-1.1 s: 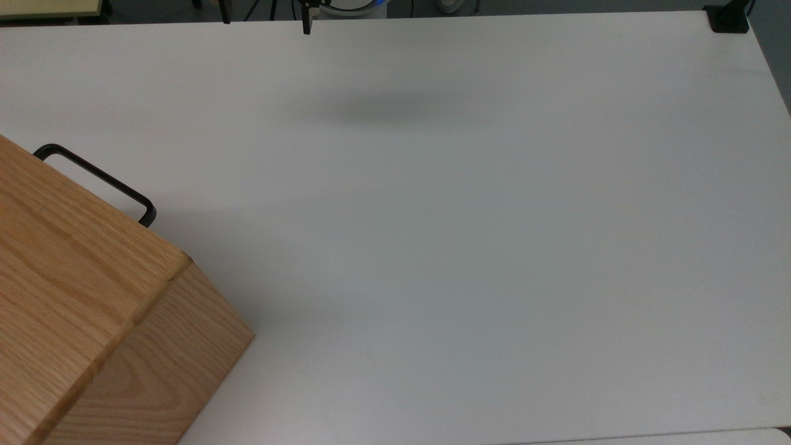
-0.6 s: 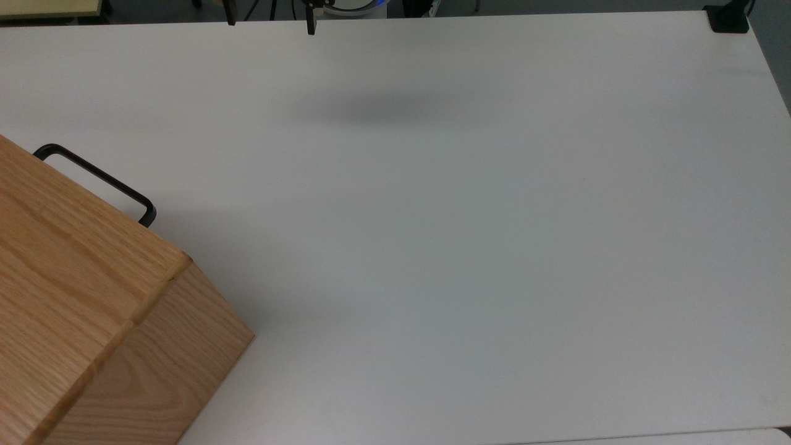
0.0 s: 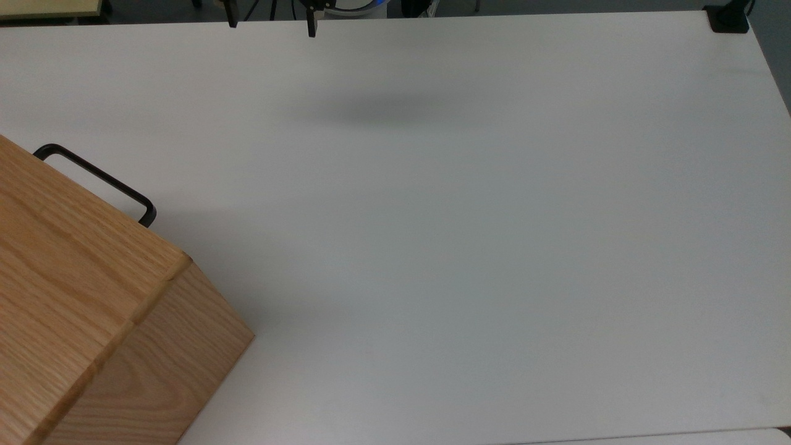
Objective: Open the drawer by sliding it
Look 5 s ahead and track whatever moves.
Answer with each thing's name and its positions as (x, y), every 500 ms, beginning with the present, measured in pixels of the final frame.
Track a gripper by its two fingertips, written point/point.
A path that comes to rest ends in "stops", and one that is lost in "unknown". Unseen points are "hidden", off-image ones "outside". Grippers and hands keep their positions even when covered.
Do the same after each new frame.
wooden drawer with black handle: (27, 302) (27, 302) (27, 302) (27, 302) (27, 302) (27, 302) (27, 302) (27, 302) (27, 302) (37, 290) (83, 237)
gripper: (238, 25)/(310, 33) (242, 34)/(312, 43) (234, 51)/(287, 77) (204, 69)/(239, 102) (202, 75)/(235, 109) (167, 101)/(167, 129) (138, 133)/(127, 152) (114, 164)/(100, 182) (113, 176)/(103, 189) (111, 176)/(103, 186) (160, 122)/(155, 133)

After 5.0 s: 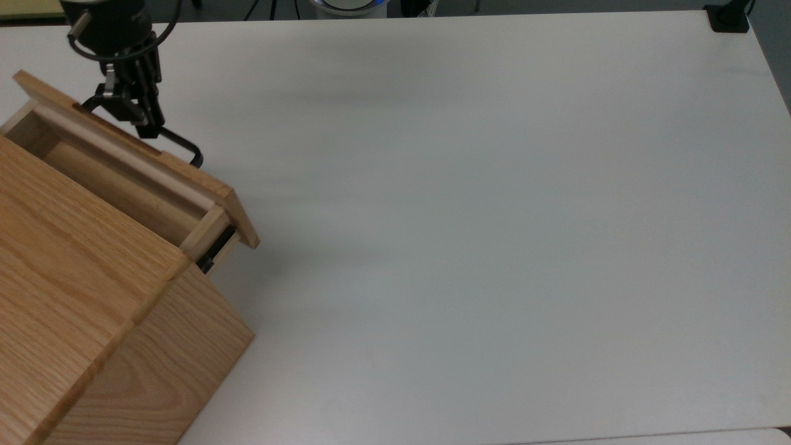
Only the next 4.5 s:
wooden drawer with black handle: (79, 242) (127, 182) (155, 139) (162, 131) stops
gripper: (156, 126)/(152, 137) (202, 71)/(199, 83) (227, 24)/(226, 36) outside outside outside (297, 46)/(365, 54) (296, 58)/(365, 61) (270, 50)/(340, 56) (246, 42)/(319, 50)

